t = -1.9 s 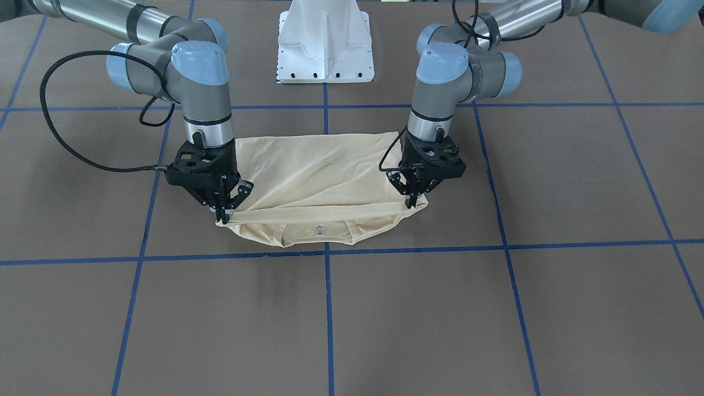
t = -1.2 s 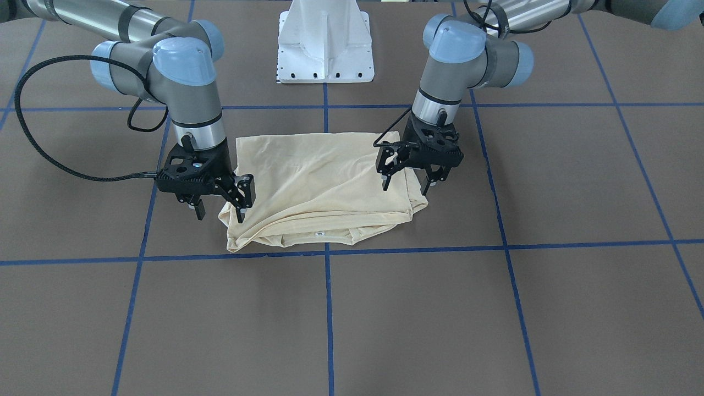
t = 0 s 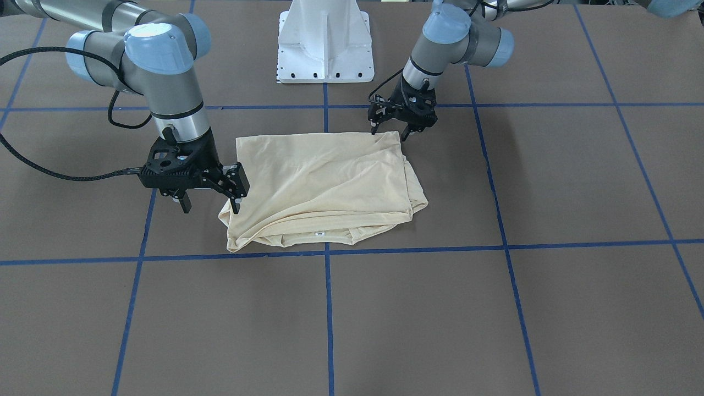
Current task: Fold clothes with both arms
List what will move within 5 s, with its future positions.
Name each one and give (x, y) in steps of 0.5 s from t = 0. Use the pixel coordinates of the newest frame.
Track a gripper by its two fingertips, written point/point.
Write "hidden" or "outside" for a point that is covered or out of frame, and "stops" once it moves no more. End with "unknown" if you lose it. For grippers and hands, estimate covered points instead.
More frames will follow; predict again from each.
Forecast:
cream T-shirt: (320, 188) (320, 188) (335, 194) (352, 200) (369, 210) (391, 238) (407, 260) stops
robot's left gripper: (402, 141)/(373, 134) (393, 137)/(375, 133) (387, 140)/(386, 140) (419, 167)/(418, 167) (471, 223)/(470, 223) (478, 311)/(477, 311) (498, 327)/(483, 323) (524, 309)/(481, 296) (529, 306)/(485, 293) stops
robot's right gripper: (235, 211)/(191, 211) (236, 211)/(191, 211) (236, 211)/(191, 211) (236, 211)/(192, 210) (237, 210)/(193, 210) (238, 210)/(194, 210) (252, 209)/(208, 208) (318, 222)/(276, 218) (371, 225)/(330, 219) (381, 219)/(342, 213) (372, 218)/(334, 214)

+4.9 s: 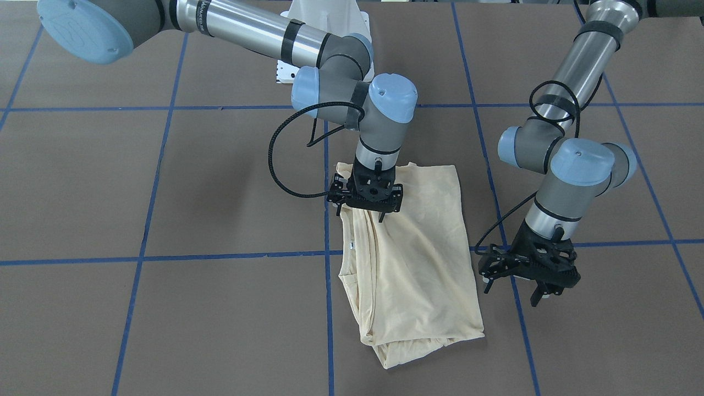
cream T-shirt: (407, 260) (407, 260) (407, 260) (407, 260) (407, 260) (407, 260) (407, 260) (407, 260) (400, 256) (381, 245) (363, 235)
robot's right gripper: (373, 218)/(335, 214) (368, 216)/(332, 215) (356, 217)/(320, 218) (325, 212)/(289, 215) (345, 211)/(306, 209) (360, 213)/(330, 207) (360, 210)/(342, 207) (359, 209)/(342, 205) (353, 208)/(348, 207) (347, 205)/(345, 205) (299, 186)/(297, 186)

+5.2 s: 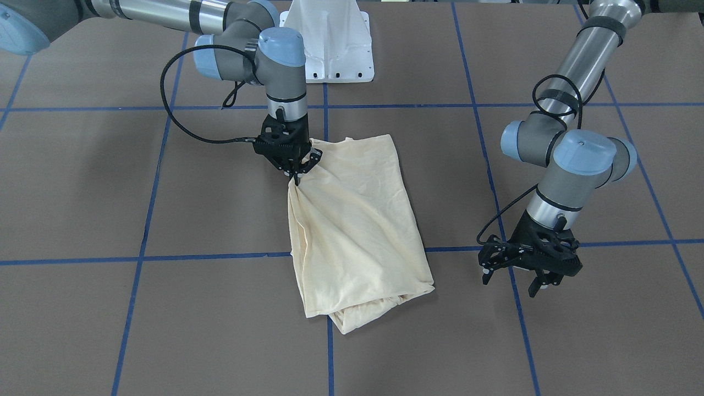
cream T-shirt: (355, 231) (332, 207) stops
robot's left gripper: (529, 295)/(486, 283) (525, 291)/(482, 278) (490, 258)/(451, 245) (427, 174)/(395, 163) (399, 125)/(370, 118) (390, 126)/(368, 122) (387, 130)/(368, 127) (385, 131)/(371, 129) (377, 129)/(377, 129) stops
robot's right gripper: (289, 172)/(287, 172) (286, 149)/(284, 148) (288, 153)/(263, 151) (281, 145)/(244, 144) (282, 144)/(244, 143) (282, 144)/(244, 143) (281, 145)/(244, 143) (281, 145)/(244, 143) (282, 145)/(244, 143) (289, 150)/(253, 149) (296, 161)/(265, 160)

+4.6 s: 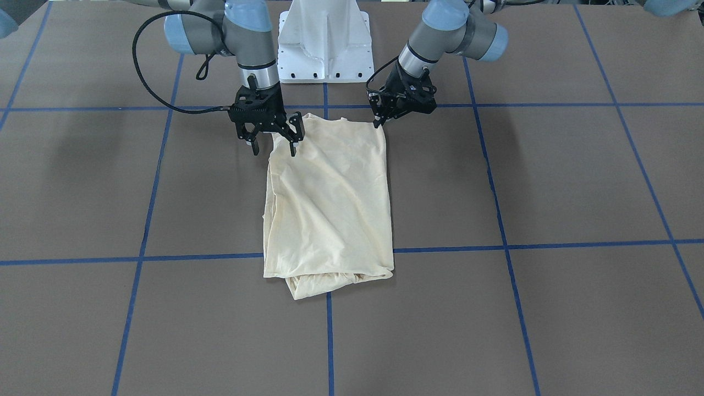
cream T-shirt: (330, 205) (330, 205) (330, 205) (330, 205) (330, 205) (329, 205) (328, 200) (326, 177) (324, 164) (324, 168) (323, 182)
robot's left gripper: (376, 128)/(376, 128) (376, 128)/(376, 128) (376, 128)/(376, 128) (375, 126)/(375, 126) (375, 126)/(375, 126) (375, 126)/(374, 126) (370, 114)/(370, 114) (367, 90)/(366, 90) (370, 76)/(370, 76) (367, 98)/(366, 98) (373, 130)/(372, 129)
robot's right gripper: (292, 155)/(258, 154) (298, 161)/(266, 160) (295, 162)/(271, 161) (295, 162)/(272, 160) (289, 162)/(280, 161) (285, 162)/(283, 162) (287, 156)/(285, 156) (288, 122)/(286, 122) (284, 112)/(283, 112) (276, 141)/(274, 141) (274, 160)/(272, 160)

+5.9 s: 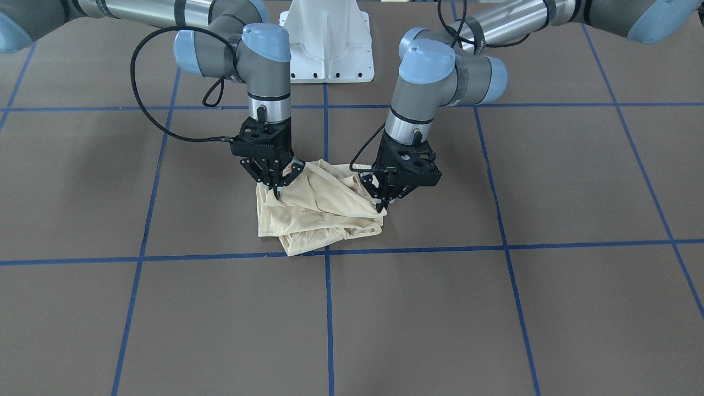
cream T-shirt: (320, 205) (320, 205) (319, 205) (319, 206) (319, 206) (319, 207) (318, 226) stops
robot's left gripper: (380, 214)/(379, 214) (409, 217)/(380, 212) (458, 217)/(416, 206) (460, 217)/(419, 205) (461, 217)/(419, 205) (463, 218)/(421, 206) stops
robot's right gripper: (277, 202)/(273, 202) (299, 200)/(267, 198) (330, 173)/(289, 172) (333, 176)/(298, 180) (329, 184)/(305, 188) (306, 204)/(306, 204) (303, 261)/(302, 262) (336, 260)/(307, 266) (356, 218)/(316, 223) (344, 193)/(312, 196) (328, 185)/(302, 186)

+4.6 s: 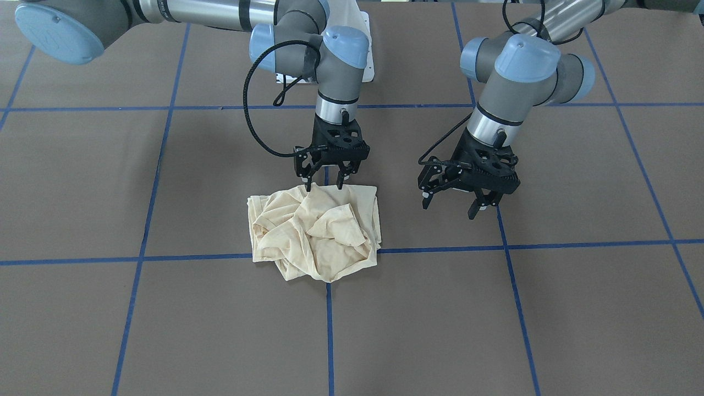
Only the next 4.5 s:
cream T-shirt: (317, 229) (317, 229) (317, 229) (317, 231) (317, 236) (315, 241) (311, 246) stops
robot's left gripper: (468, 217)/(426, 207) (468, 217)/(426, 207) (469, 216)/(427, 206) (471, 212)/(429, 201) (471, 210)/(428, 199) (468, 205)/(425, 193) (473, 198)/(431, 186) (541, 172)/(494, 159) (680, 157)/(623, 144) outside
robot's right gripper: (338, 188)/(308, 191) (326, 184)/(302, 185) (318, 187)/(316, 188) (312, 213)/(311, 213) (282, 271)/(282, 271) (275, 296)/(269, 296) (290, 289)/(247, 287) (196, 255)/(143, 256) (34, 212)/outside outside

